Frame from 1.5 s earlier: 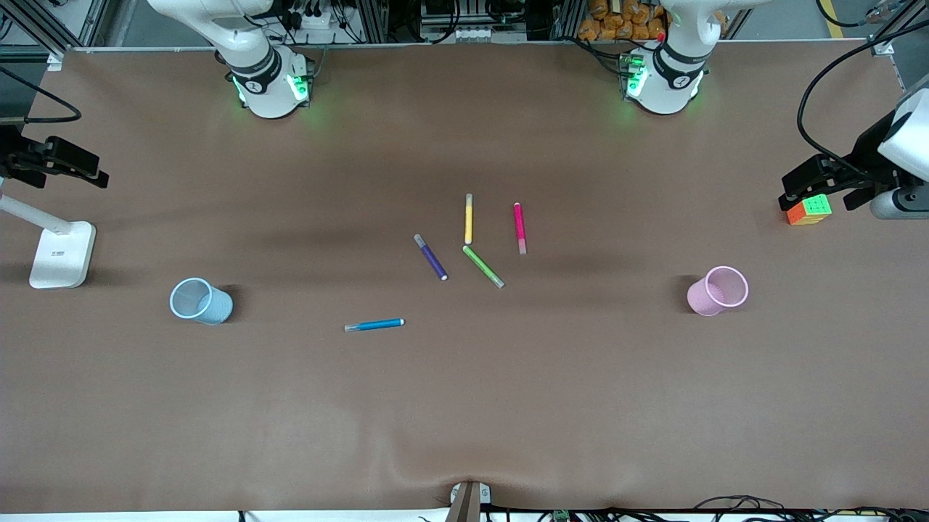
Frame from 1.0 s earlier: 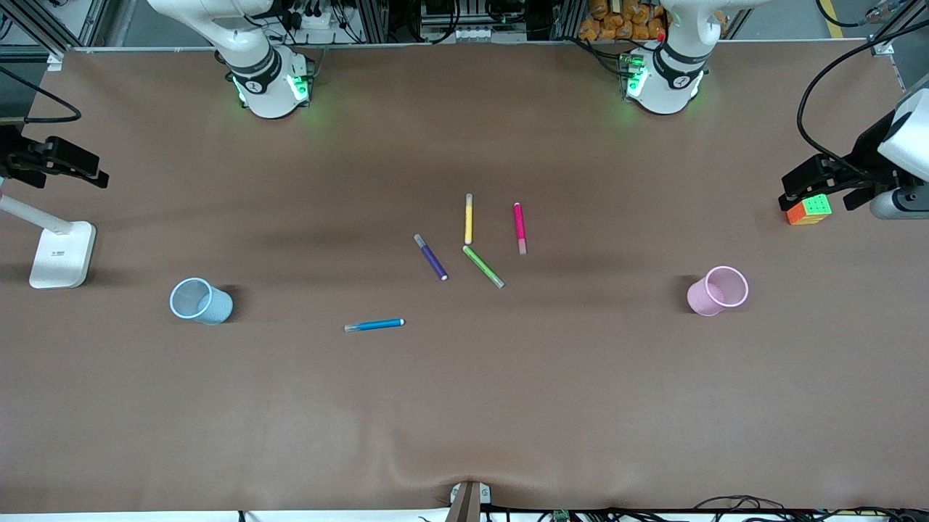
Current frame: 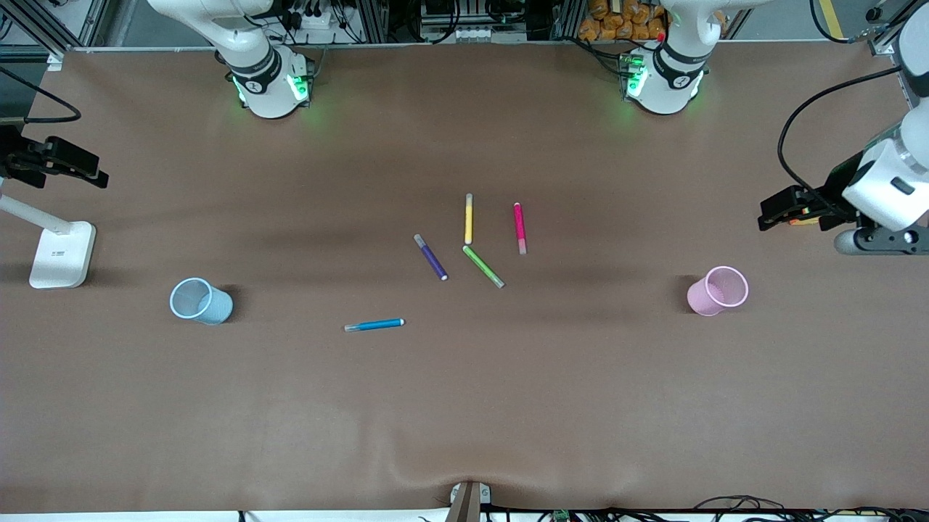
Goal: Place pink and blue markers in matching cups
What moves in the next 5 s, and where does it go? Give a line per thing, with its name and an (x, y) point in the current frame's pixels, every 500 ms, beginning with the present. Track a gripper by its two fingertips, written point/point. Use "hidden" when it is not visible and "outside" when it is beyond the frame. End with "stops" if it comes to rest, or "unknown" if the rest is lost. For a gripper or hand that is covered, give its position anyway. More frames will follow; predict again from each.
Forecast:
robot's left gripper: (765, 228)/(821, 227) (734, 248)/(785, 249) (657, 248)/(708, 253) (612, 258)/(661, 262) (566, 265)/(611, 266) (516, 261)/(557, 259) (512, 260)/(549, 256) (511, 257)/(543, 253) (513, 256)/(541, 252) (514, 255)/(536, 251) (516, 249)/(523, 248)
robot's right gripper: (46, 182)/(104, 182) (46, 183)/(104, 182) (46, 183)/(104, 182) (46, 183)/(105, 182) (68, 190)/(125, 188) (126, 238)/(180, 222) (156, 292)/(197, 254) (239, 321)/(262, 277) (309, 338)/(325, 296) (330, 351)/(344, 313) (336, 349)/(351, 312)

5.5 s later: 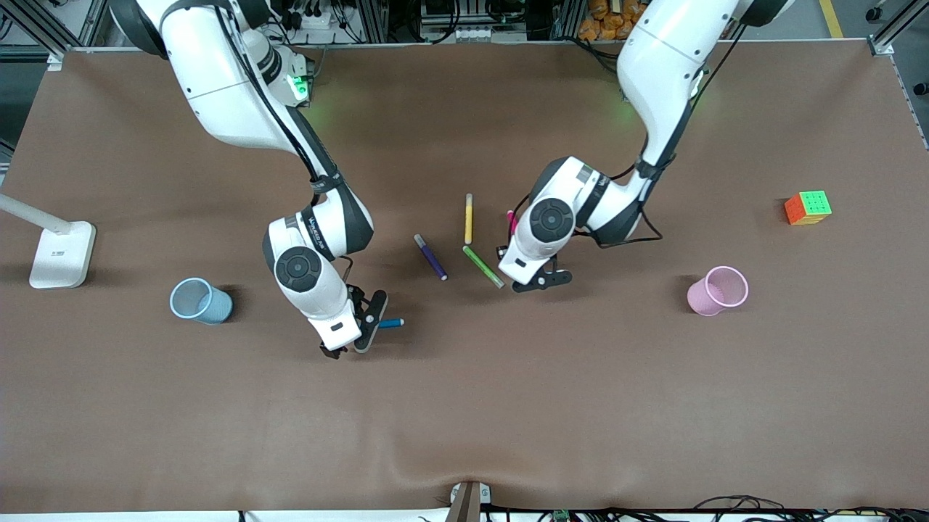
pink marker: (515, 235) (558, 252) (620, 275) (682, 286) (740, 294) (761, 291) hidden hidden hidden hidden hidden
blue marker: (374, 325) (374, 325) (374, 325) (374, 325) (374, 325) (374, 327) (373, 337) (332, 331) (268, 315) (202, 297) (142, 280)
robot's left gripper: (520, 255)/(526, 254) (567, 276)/(574, 274) (629, 299)/(637, 297) (690, 312)/(699, 310) (757, 323)/(767, 320) (780, 321)/(789, 317) (770, 319)/(778, 315) (757, 314)/(764, 309) (749, 309)/(756, 304) (744, 312)/(761, 300) (738, 323)/(778, 297)
robot's right gripper: (343, 349)/(358, 313) (346, 348)/(361, 313) (347, 347)/(364, 312) (347, 346)/(364, 312) (347, 346)/(364, 311) (355, 340)/(366, 317) (359, 335)/(362, 328) (313, 328)/(317, 321) (234, 302)/(239, 295) (162, 287)/(168, 279) (125, 281)/(128, 272)

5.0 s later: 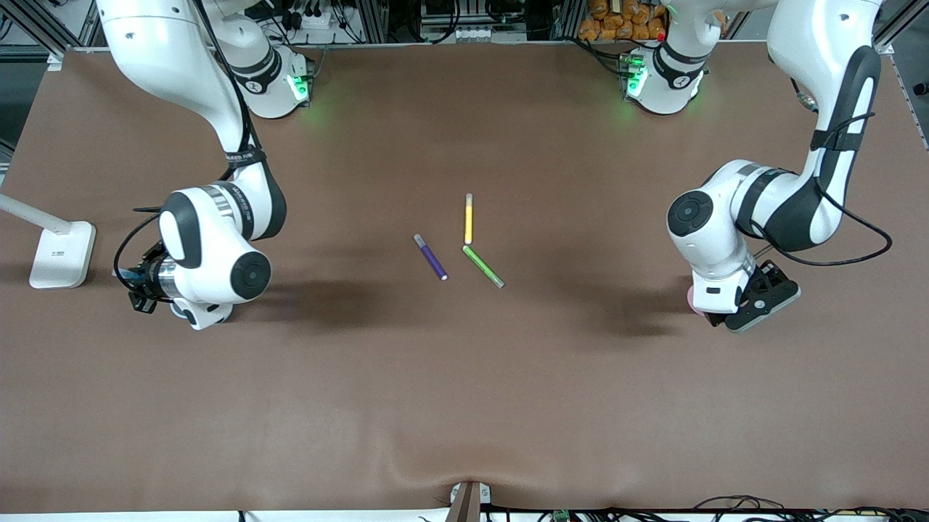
blue marker: (141, 280) (158, 289) (174, 297) hidden hidden (187, 297) stops
robot's left gripper: (737, 322)/(777, 296) (743, 324)/(790, 302) (758, 309)/(815, 298) (758, 288)/(820, 285) (740, 259)/(801, 256) (756, 232)/(818, 234) (775, 224)/(834, 221) (762, 206)/(823, 208) (764, 197)/(823, 199) (787, 196)/(848, 197) (776, 187)/(837, 189)
robot's right gripper: (127, 281)/(131, 272) (132, 288)/(135, 279) (156, 290)/(158, 281) (152, 306)/(163, 267) (153, 291)/(177, 252) (133, 272)/(171, 242) (88, 265)/(135, 238) (27, 246)/(86, 229) (21, 217)/(81, 210) (35, 194)/(94, 184) (46, 168)/(105, 157)

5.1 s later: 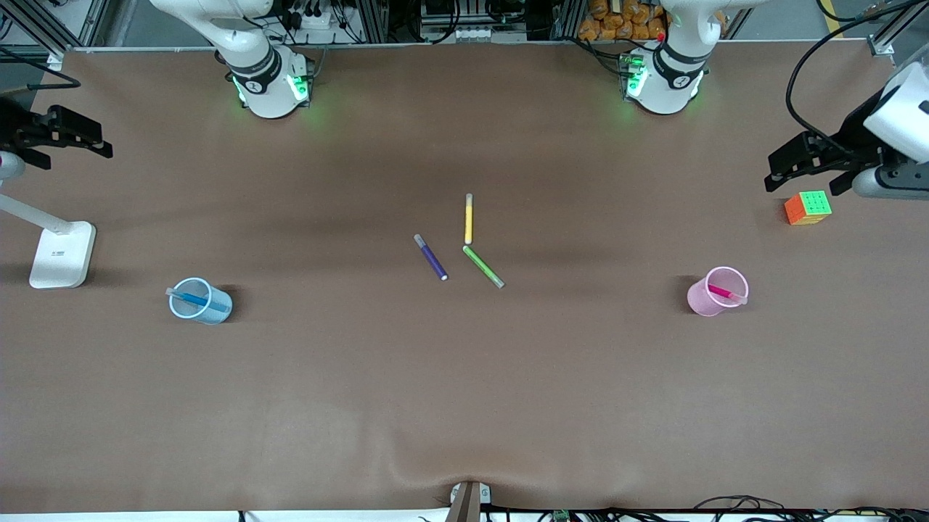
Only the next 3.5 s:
robot's left gripper: (773, 190)/(833, 192) (772, 199)/(832, 201) (772, 199)/(832, 201) (771, 199)/(832, 202) (778, 201)/(841, 202) (784, 204)/(847, 204) (790, 205)/(852, 204) (813, 207)/(874, 204)
robot's right gripper: (52, 164)/(110, 152) (47, 173)/(104, 166) (38, 173)/(96, 168) (40, 177)/(99, 171) (51, 181)/(110, 174) (47, 182)/(105, 175) (53, 183)/(111, 177) (56, 185)/(114, 178)

